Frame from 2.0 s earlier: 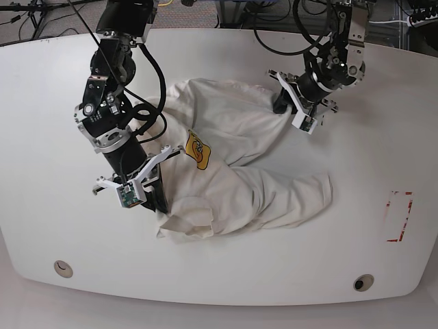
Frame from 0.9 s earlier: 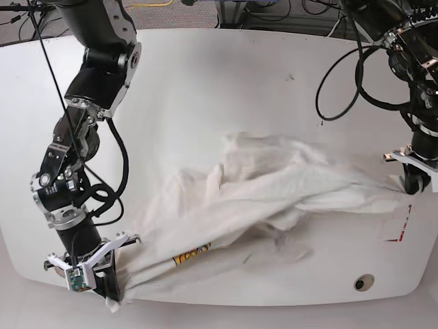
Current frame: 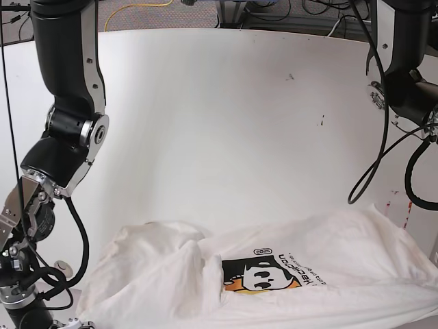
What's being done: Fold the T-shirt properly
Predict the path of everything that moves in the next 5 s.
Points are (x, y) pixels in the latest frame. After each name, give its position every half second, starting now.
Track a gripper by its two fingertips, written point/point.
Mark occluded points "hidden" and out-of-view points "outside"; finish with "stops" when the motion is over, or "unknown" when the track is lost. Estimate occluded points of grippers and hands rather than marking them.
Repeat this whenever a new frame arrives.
white printed T-shirt: (260, 278) (253, 255) (264, 196) (266, 158) (275, 130) (277, 123) (279, 117) stops
robot's left gripper: outside outside outside (433, 118)/(431, 117) (432, 72)/(430, 72) (435, 64)/(433, 64) outside/(420, 61) outside/(424, 90) outside/(429, 116) outside/(431, 124) outside/(430, 144)
robot's right gripper: outside outside (95, 238)/(93, 239) (116, 158)/(115, 158) (129, 107)/(128, 107) (136, 81)/(130, 83) (157, 76)/(118, 85) (157, 143)/(119, 149) (150, 176)/(116, 177) (162, 177)/(131, 176) (167, 171)/(154, 171)

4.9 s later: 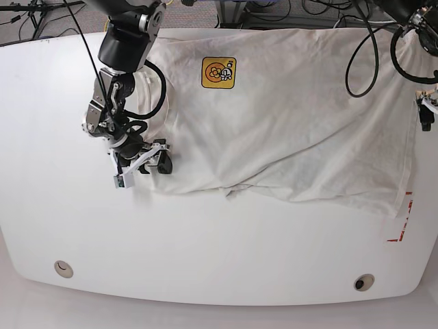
white printed T-shirt: (279, 117) (279, 117) (279, 114) (279, 113) (279, 112) (278, 111) (275, 107) (270, 103) (260, 123) (259, 188) (261, 262)
robot's left gripper: outside/(428, 134) outside/(429, 163) (433, 170)/(410, 176) (414, 175)/(392, 182) (395, 181)/(372, 186) (374, 183)/(373, 183) (373, 178)/(373, 178) (376, 191)/(375, 191) (403, 227)/(402, 227) (428, 264)/(427, 264) outside
robot's right gripper: (168, 173)/(150, 172) (163, 167)/(161, 167) (160, 163)/(159, 163) (159, 161)/(158, 161) (159, 160)/(158, 160) (159, 160)/(158, 160) (152, 153)/(151, 153) (137, 155)/(136, 156) (113, 180)/(111, 180) (86, 233)/(84, 233) (69, 317)/(67, 318)

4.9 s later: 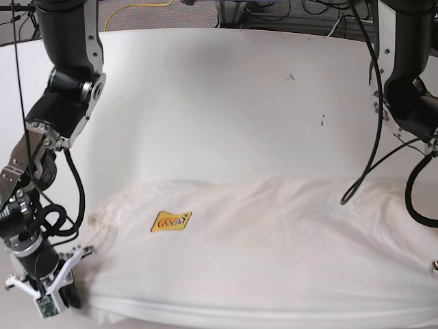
white printed T-shirt: (260, 254) (263, 296) (264, 283) (247, 218) (236, 184) (231, 161) (235, 146) (237, 136) (237, 130) stops
robot's left gripper: outside outside outside (421, 249)/(420, 249) (402, 180)/(401, 180) (397, 133)/(396, 132) (394, 104)/(393, 103) (406, 89)/(381, 84) (415, 107)/(385, 97) (396, 108)/(366, 98) (397, 78)/(368, 69)
robot's right gripper: (71, 301)/(70, 301) outside outside (68, 236)/(67, 237) (81, 169)/(80, 169) (91, 133)/(90, 133) (97, 111)/(95, 112) (103, 92)/(89, 96) (128, 98)/(89, 108) (116, 109)/(82, 114) (114, 96)/(83, 98)

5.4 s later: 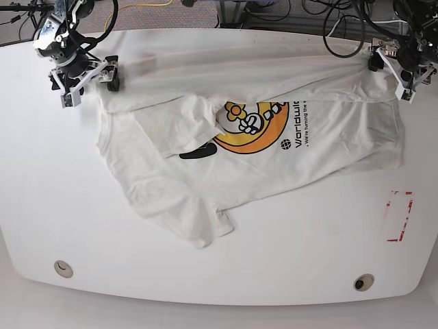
white printed T-shirt: (243, 127) (241, 122) (240, 117) stops
robot's left gripper: (401, 80)/(374, 72) (402, 84)/(375, 73) (402, 106)/(373, 92) (412, 112)/(383, 100) stops
robot's right gripper: (114, 90)/(83, 91) (114, 66)/(81, 71) (120, 93)/(86, 101) (157, 122)/(124, 134) (162, 128)/(130, 137) (168, 128)/(151, 134) (166, 126)/(149, 132) (165, 125)/(140, 134) (163, 123)/(144, 130) (156, 127)/(155, 127) (150, 143)/(150, 143)

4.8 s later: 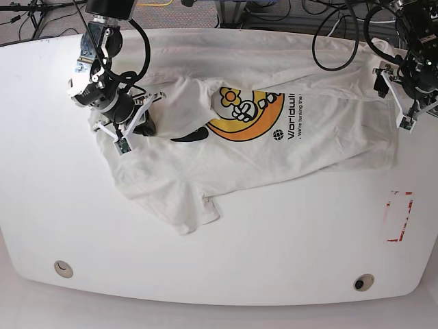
robot's left gripper: (412, 114)/(383, 101) (412, 113)/(382, 101) (412, 113)/(382, 101) (413, 117)/(383, 105) outside/(413, 147) outside/(412, 150) outside/(412, 151) (435, 161)/(407, 157) (410, 166)/(385, 164) (397, 163)/(373, 164) (374, 168)/(365, 168)
robot's right gripper: (152, 135)/(152, 135) (149, 149)/(148, 149) (149, 157)/(148, 158) (157, 156)/(123, 170) (138, 183)/(104, 194) (132, 197)/(103, 198) (147, 189)/(123, 191) (138, 187)/(136, 187) stops

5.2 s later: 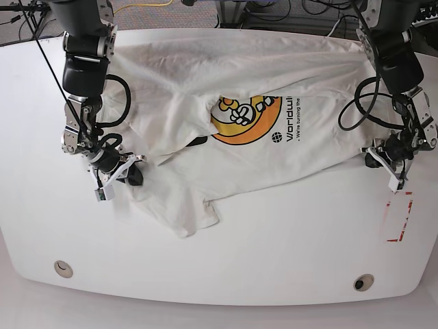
white printed T-shirt: (237, 119) (241, 121) (244, 123) (247, 125) (251, 117) (252, 106) (249, 100) (246, 96) (246, 96) (246, 99) (245, 107)
robot's left gripper: (370, 167)/(369, 167) (375, 169)/(374, 169) (385, 189)/(384, 189) (403, 195)/(402, 195) (412, 179)/(411, 179) (419, 139)/(417, 138) (408, 97)/(407, 96) (417, 99)/(389, 89) (424, 126)/(394, 117) (405, 89)/(384, 82) (393, 95)/(373, 89)
robot's right gripper: (139, 186)/(137, 186) (137, 189)/(136, 189) (134, 198)/(132, 199) (114, 198)/(112, 198) (115, 181)/(113, 181) (119, 153)/(117, 153) (123, 124)/(121, 125) (141, 107)/(112, 117) (144, 134)/(112, 145) (139, 111)/(132, 113) (135, 111)/(130, 112)

